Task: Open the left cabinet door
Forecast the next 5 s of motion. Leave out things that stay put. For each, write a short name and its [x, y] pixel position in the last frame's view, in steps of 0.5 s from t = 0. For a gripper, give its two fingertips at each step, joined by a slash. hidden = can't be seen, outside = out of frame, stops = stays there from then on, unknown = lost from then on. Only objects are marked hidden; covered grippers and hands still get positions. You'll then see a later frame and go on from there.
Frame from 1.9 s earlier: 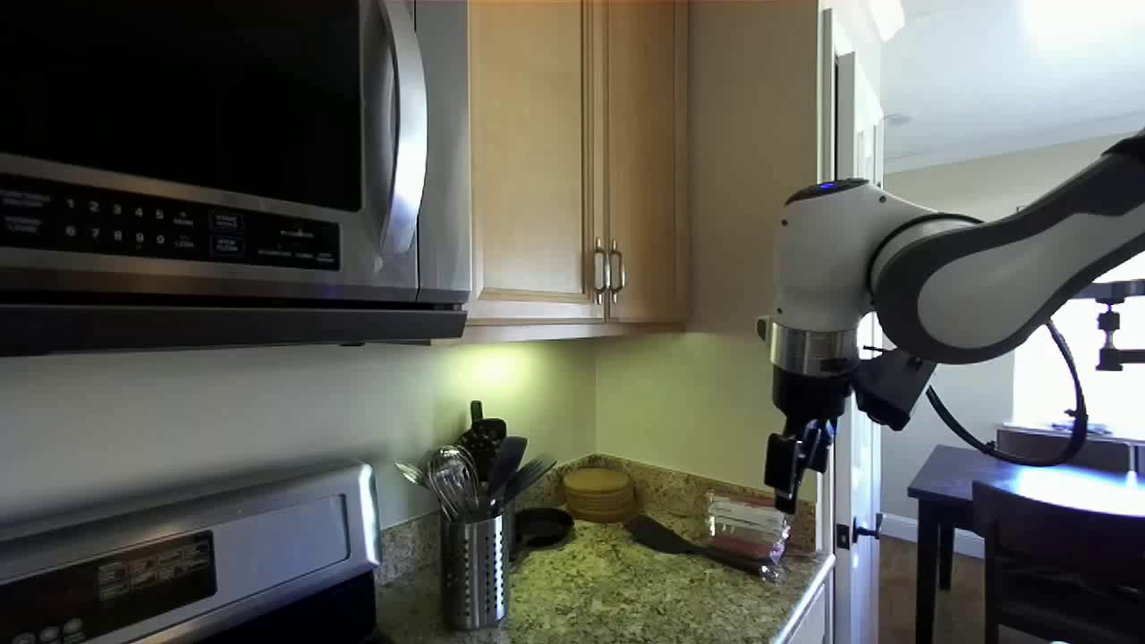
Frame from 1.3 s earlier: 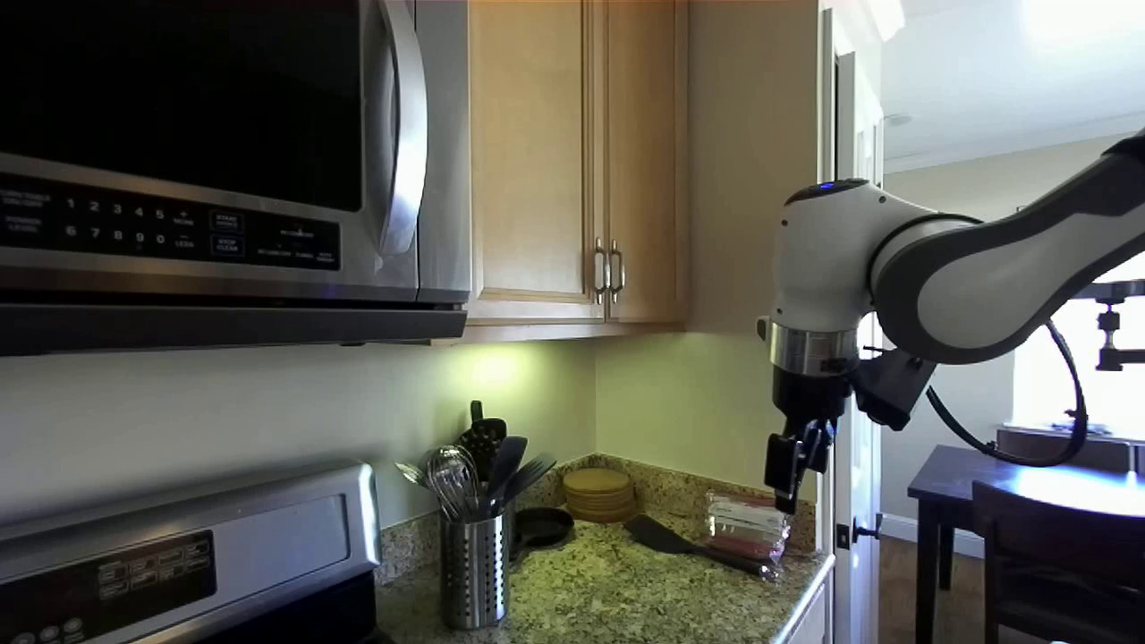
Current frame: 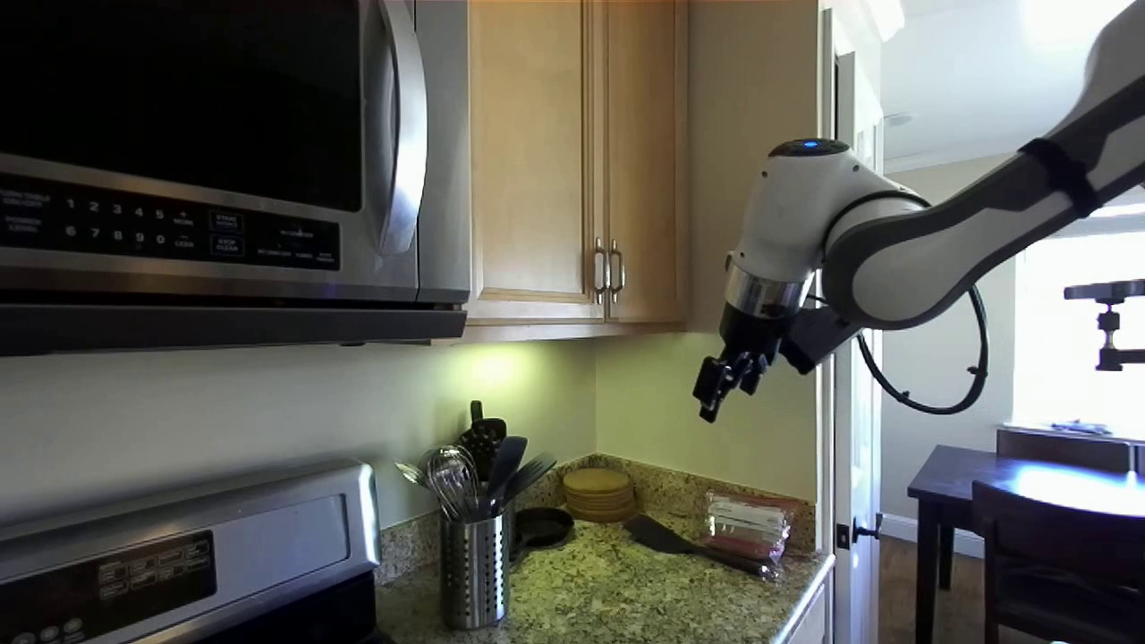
gripper: [744, 390]/[708, 416] [669, 365]/[638, 384] [658, 365]/[628, 383] [656, 339]/[624, 355] [640, 294]/[606, 304] [634, 279]/[602, 284] [618, 283]/[599, 285] stops

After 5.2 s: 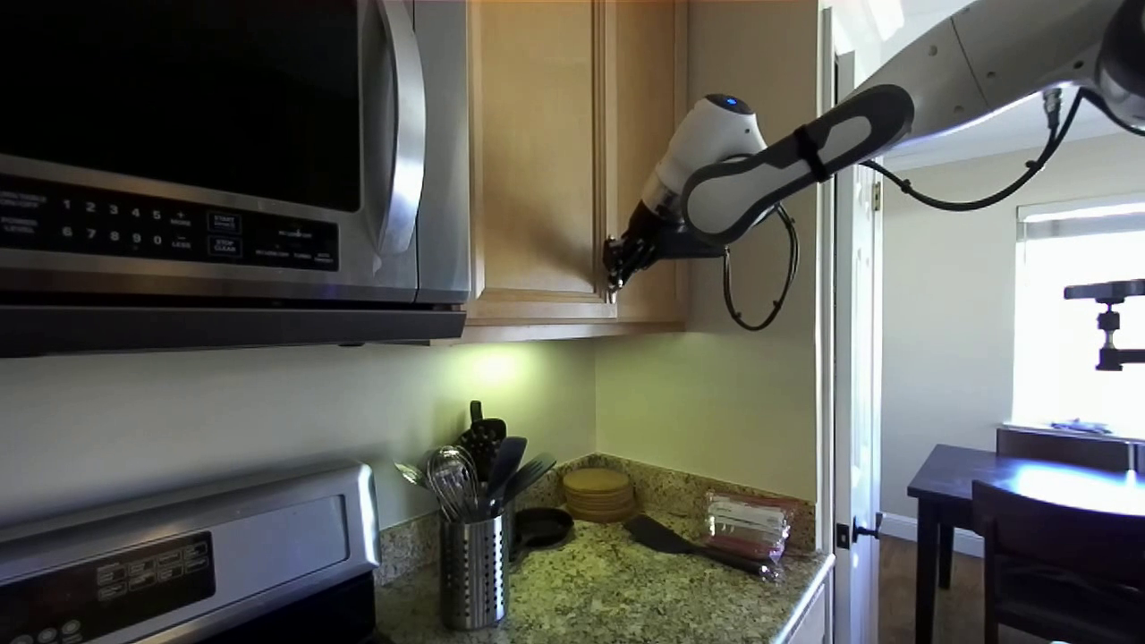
wooden cabinet door with metal handle: [544, 157] [559, 159] [574, 160] [580, 161] stops
gripper: [619, 281]/[612, 282] [646, 277]/[639, 278] [672, 270]/[664, 272] [681, 261]/[669, 266] [682, 239]/[659, 252] [724, 204]/[694, 217] [771, 201]/[736, 214] [742, 252]/[708, 261] [684, 289]/[651, 293] [654, 290]/[623, 291] [640, 273]/[612, 275]

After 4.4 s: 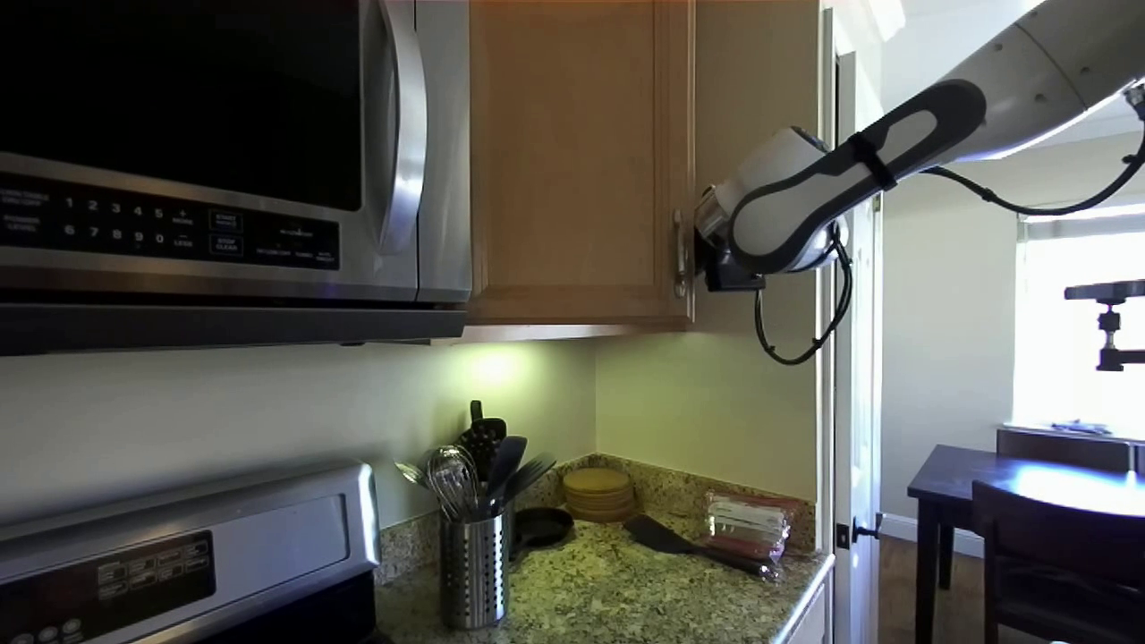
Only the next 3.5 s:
gripper: [656, 292]/[625, 294] [642, 277]/[613, 278] [645, 250]/[618, 250] [637, 250]/[616, 249] [643, 302]/[625, 307] [675, 352]/[663, 376] [721, 399]/[721, 432] [759, 426]/[762, 457]

